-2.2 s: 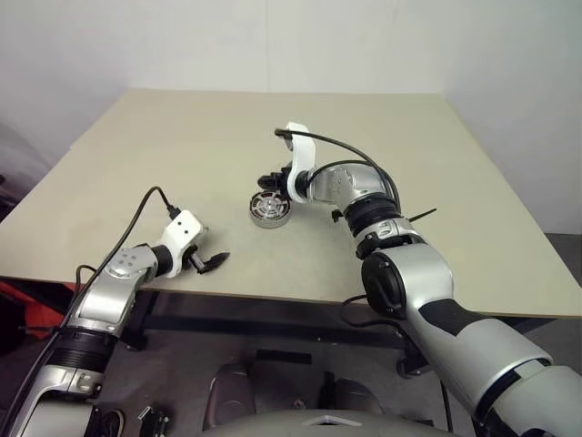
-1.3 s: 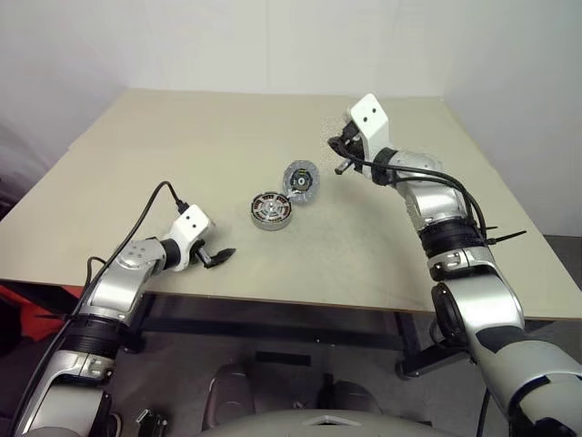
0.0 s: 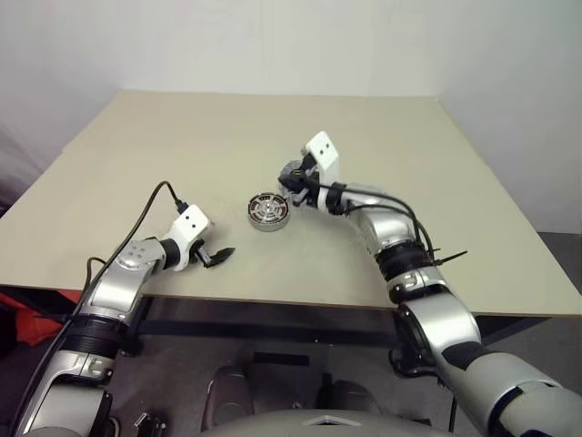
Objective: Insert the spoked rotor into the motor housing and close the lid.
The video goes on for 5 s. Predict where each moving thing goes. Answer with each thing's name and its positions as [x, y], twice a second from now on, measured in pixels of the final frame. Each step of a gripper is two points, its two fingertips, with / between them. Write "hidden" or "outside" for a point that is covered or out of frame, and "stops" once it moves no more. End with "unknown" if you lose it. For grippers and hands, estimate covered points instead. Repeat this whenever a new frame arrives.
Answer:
round gray motor lid: [297, 181] [296, 181] [296, 181] [296, 181] [296, 181] [291, 182] [279, 186] [270, 196] [266, 207] stops
left gripper: [236, 248]/[213, 224] [235, 248]/[213, 224] [235, 248]/[213, 224] [235, 247]/[212, 224] [235, 247]/[212, 223] [232, 246]/[210, 222] [227, 243]/[205, 219] [222, 238]/[199, 215] [218, 237]/[195, 214] [223, 235]/[200, 212] [226, 233]/[204, 210]
right gripper: [278, 178]/[290, 171] [291, 163]/[297, 161] [313, 157]/[317, 155] [301, 151]/[306, 148] [307, 153]/[312, 151] [304, 169]/[309, 167] [279, 182]/[285, 178] [270, 194]/[276, 190] [265, 207]/[270, 204] [267, 201]/[274, 195] [255, 202]/[272, 185]

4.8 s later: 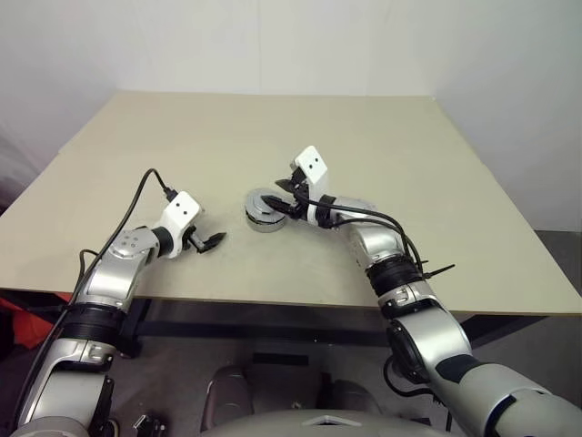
left gripper: [226, 233]/[204, 210] [226, 233]/[204, 210] [225, 234]/[202, 212] [225, 234]/[202, 212] [225, 241]/[203, 217] [219, 242]/[196, 218] [216, 241]/[193, 218] [225, 240]/[199, 219] [252, 192]/[236, 188] [255, 201]/[246, 197] [257, 208]/[254, 205]
right gripper: [260, 197]/[275, 182] [246, 211]/[269, 189] [252, 210]/[271, 192] [255, 212]/[273, 194] [255, 211]/[273, 193] [254, 212]/[271, 193] [254, 214]/[266, 193] [256, 216]/[267, 194] stops

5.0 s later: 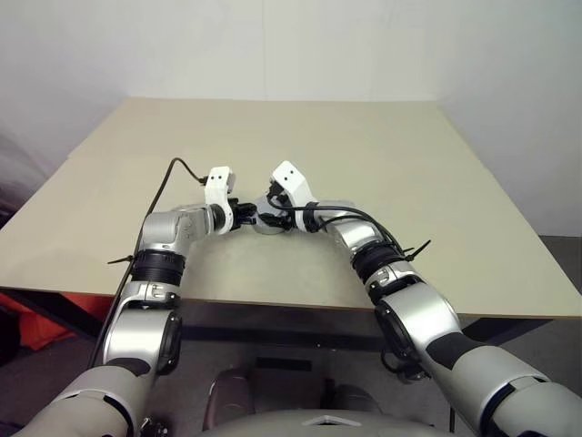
left gripper: [257, 208]/[254, 205] [256, 209]/[253, 206] [255, 211]/[252, 208] [256, 213]/[252, 210] [227, 185]/[223, 182] [213, 168]/[209, 166] [215, 166]/[212, 164] [223, 168]/[219, 166] [240, 175]/[236, 174] [265, 186]/[261, 185] [282, 195]/[278, 195]
right gripper: [258, 216]/[269, 194] [264, 214]/[278, 192] [269, 213]/[287, 191] [274, 210]/[294, 188] [272, 212]/[292, 190] [269, 213]/[289, 191] [268, 213]/[286, 192] stops

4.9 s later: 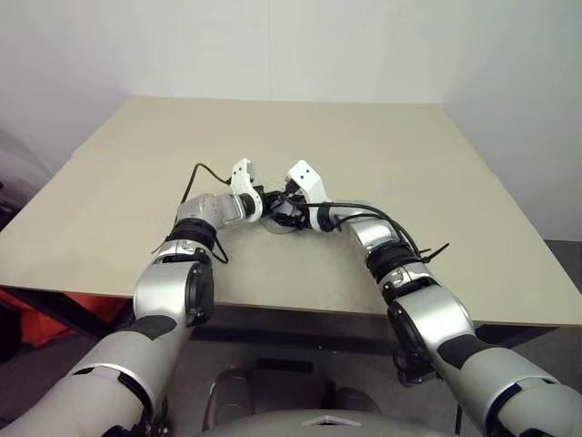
left gripper: [286, 195]/[281, 195] [274, 196]/[270, 196] [272, 195]/[268, 196] [276, 192]/[272, 194] [283, 194]/[279, 196] [285, 198]/[281, 201] [283, 196]/[279, 198] [282, 196]/[278, 199] [281, 199]/[277, 202] [279, 200]/[276, 203] [276, 201]/[272, 204]
right gripper: [270, 216]/[284, 194] [271, 216]/[286, 193] [271, 215]/[288, 192] [271, 217]/[289, 194] [270, 218]/[289, 195] [269, 216]/[288, 193] [267, 208]/[289, 187] [274, 195]/[296, 180] [287, 178]/[309, 174] [306, 195]/[324, 208] [292, 204]/[309, 221]

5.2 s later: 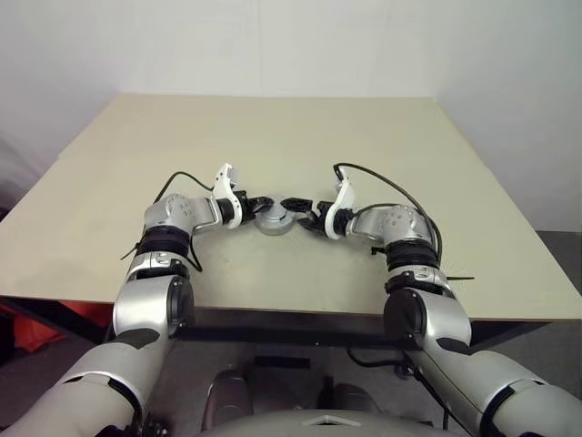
round metal motor housing: [275, 217] [269, 216] [261, 210] [258, 207] [259, 206] [260, 206] [260, 206] [270, 204] [273, 203] [278, 202] [283, 191]
round gray motor lid: [275, 211] [269, 210] [260, 204] [256, 200] [257, 200] [257, 200] [257, 200] [268, 198] [272, 197] [277, 195] [281, 186]
left gripper: [274, 201]/[270, 204] [267, 197]/[263, 201] [262, 190]/[259, 194] [261, 187]/[257, 190] [260, 185]/[257, 189] [258, 184]/[256, 188] [258, 184]/[256, 188] [255, 195]/[252, 198] [257, 198]/[254, 202] [256, 200]/[253, 204] [246, 196]/[242, 202]
right gripper: [280, 203]/[297, 220] [267, 198]/[281, 220] [260, 192]/[272, 214] [258, 188]/[269, 210] [257, 188]/[268, 210] [256, 186]/[267, 208] [256, 186]/[267, 208] [264, 185]/[276, 207] [267, 188]/[277, 207] [272, 188]/[280, 206] [282, 176]/[285, 197]

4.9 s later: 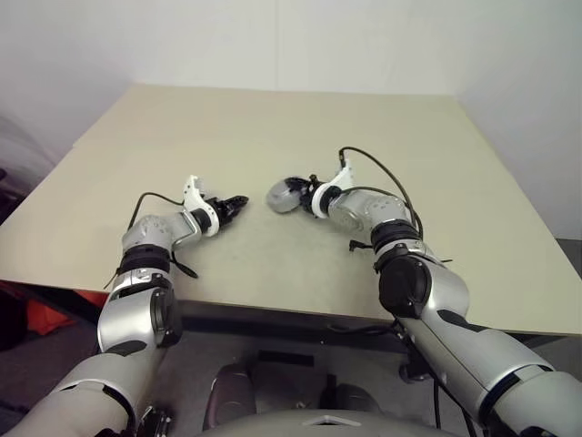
round metal motor housing: [286, 197] [270, 169] [266, 171] [267, 166] [267, 163] [267, 162] [267, 162] [268, 167] [220, 168] [167, 194] [152, 206]
round gray motor lid: [285, 191] [268, 163] [264, 165] [265, 159] [266, 157] [266, 156] [266, 156] [267, 162] [220, 163] [167, 189] [151, 201]
left gripper: [249, 198]/[246, 202] [235, 188]/[228, 203] [245, 161]/[248, 186] [256, 154]/[261, 183] [257, 152]/[263, 179] [256, 152]/[260, 178] [256, 152]/[260, 178] [257, 156]/[259, 180] [209, 160]/[214, 183] [156, 186]/[163, 206] [140, 193]/[149, 218]
right gripper: [285, 181]/[288, 202] [269, 153]/[274, 175] [263, 156]/[268, 178] [262, 149]/[268, 172] [263, 146]/[269, 169] [264, 145]/[269, 169] [263, 144]/[269, 168] [262, 139]/[274, 172] [276, 148]/[292, 176] [290, 155]/[305, 180] [291, 158]/[307, 182]

